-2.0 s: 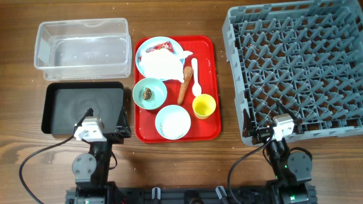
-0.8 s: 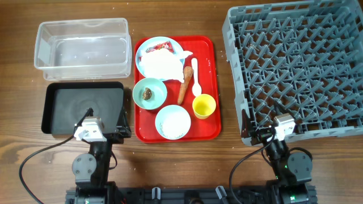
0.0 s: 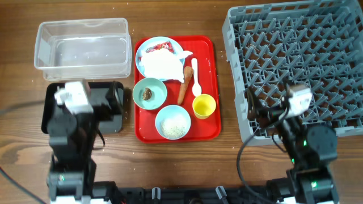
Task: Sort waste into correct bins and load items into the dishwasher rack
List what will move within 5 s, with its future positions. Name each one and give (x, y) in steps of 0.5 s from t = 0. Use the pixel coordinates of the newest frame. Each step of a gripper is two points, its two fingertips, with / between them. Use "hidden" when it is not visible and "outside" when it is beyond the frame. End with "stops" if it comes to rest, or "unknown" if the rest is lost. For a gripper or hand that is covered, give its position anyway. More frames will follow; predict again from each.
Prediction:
white crumpled napkin: (163, 64) (163, 64) (163, 64) (163, 64) (163, 63) (163, 61) (163, 58) (108, 41) (96, 52) stops
robot's left gripper: (81, 84)/(114, 81) (113, 42)/(144, 42) (153, 42)/(179, 36) (141, 35)/(167, 25) (149, 57)/(172, 50) (158, 60)/(161, 59) (157, 44)/(157, 44) (90, 23)/(90, 23) (78, 41)/(102, 32) (127, 17)/(155, 20) (150, 41)/(172, 48)
robot's right gripper: (249, 86)/(282, 77) (239, 64)/(270, 56) (230, 70)/(257, 62) (229, 73)/(256, 65) (229, 76)/(255, 69) (229, 77)/(255, 70) (229, 78)/(255, 71) stops

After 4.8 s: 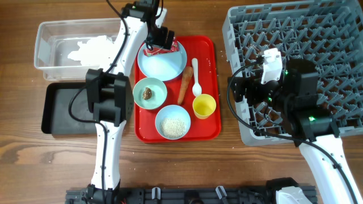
red snack wrapper: (161, 47) (166, 47) (174, 50) (122, 51) (91, 51) (90, 50) (90, 50) (90, 50) hidden hidden hidden
mint green bowl: (150, 93) (150, 93) (150, 93) (150, 93) (150, 93) (150, 93) (150, 93) (149, 94) (123, 90) (100, 89) (90, 92)
brown food scrap: (147, 93) (147, 93) (147, 93) (147, 93) (147, 93) (147, 93) (147, 93) (146, 94) (119, 91) hidden hidden
robot's left gripper: (147, 39)/(170, 45) (156, 45)/(168, 49) (168, 52)/(168, 52) (99, 26)/(99, 26) (77, 52)/(102, 41) (130, 59)/(155, 58) (166, 86)/(177, 86) (168, 94)/(168, 94) (149, 85)/(149, 85) (97, 79)/(97, 79) (77, 86)/(77, 86)

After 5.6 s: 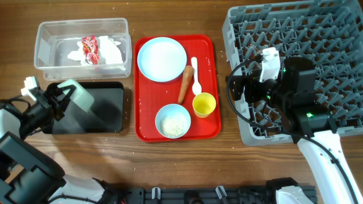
mint green bowl: (78, 95) (70, 96) (122, 77) (149, 92) (149, 92) (149, 92) (149, 92) (148, 90) hidden (150, 91) (150, 91)
light blue bowl: (173, 121) (173, 121) (173, 121) (173, 121) (173, 121) (173, 121) (173, 121) (170, 113) (170, 103) (140, 102) (110, 101)
white rice: (173, 126) (173, 126) (173, 126) (173, 126) (173, 126) (173, 126) (173, 126) (170, 119) (171, 108) (141, 107) (111, 105)
robot's left gripper: (75, 87)/(75, 87) (66, 88)/(66, 88) (121, 65)/(121, 65) (164, 89)/(164, 89) (154, 89)/(167, 93) (175, 117)/(189, 127) (181, 128)/(187, 134) (185, 127)/(185, 127) (189, 107)/(189, 107) (149, 99)/(149, 99) (125, 92)/(125, 91)

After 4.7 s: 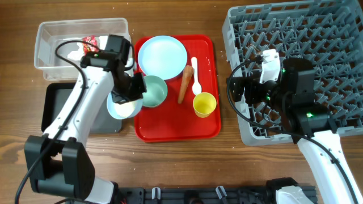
light blue bowl: (125, 103) (101, 99) (92, 94) (83, 89) (80, 87) (72, 94) (77, 98) (91, 98) (99, 99) stops
white rice: (126, 108) (100, 103) (92, 109) (85, 115) stops
robot's left gripper: (142, 97)/(142, 96) (115, 88)/(115, 88) (96, 87)/(96, 87) (81, 81)/(81, 81) (77, 77)/(77, 77) (64, 86)/(64, 86) (67, 90)/(67, 90) (71, 94)/(71, 93) (79, 105)/(92, 95) (109, 89)/(122, 87) (112, 96)/(120, 96)

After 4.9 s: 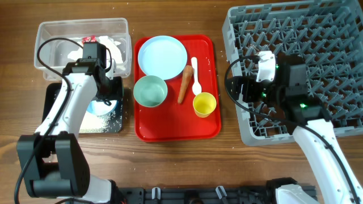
light blue bowl: (100, 99) (100, 99) (100, 99) (100, 103) (93, 97) (81, 88) (92, 88) (106, 88) (124, 96) (148, 114) (157, 121)
robot's left gripper: (111, 95)/(120, 94) (112, 101)/(118, 101) (113, 101)/(119, 101) (116, 102)/(116, 102) (106, 88)/(106, 88) (76, 79)/(76, 79) (58, 80)/(58, 80) (59, 81)/(59, 81) (152, 100)/(152, 100) (174, 124)/(174, 125) (181, 77)/(195, 83)

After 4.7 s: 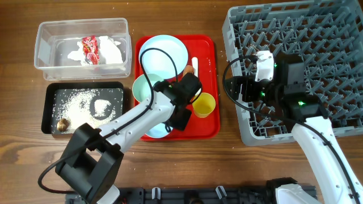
orange carrot: (185, 84) (185, 84) (185, 84) (184, 84) (115, 81) (94, 89) (90, 101) (87, 111) stops
white plastic spoon: (196, 78) (196, 78) (196, 78) (207, 80) stops
robot's left gripper: (169, 119)/(180, 124) (178, 63)/(191, 69) (182, 78)/(192, 84) (187, 84)/(188, 84) (127, 66)/(129, 65) (83, 112)/(84, 110) (81, 112)/(89, 87) (118, 55)/(143, 48) (156, 55)/(184, 54) (156, 55)/(184, 54) (150, 53)/(177, 49)
robot's right gripper: (226, 82)/(251, 79) (226, 81)/(251, 78) (226, 81)/(251, 78) (226, 82)/(251, 79) (226, 82)/(251, 79) (226, 81)/(251, 79) (226, 81)/(251, 78) (226, 77)/(251, 74) (226, 78)/(251, 75) (226, 79)/(251, 76) (226, 67)/(250, 66)

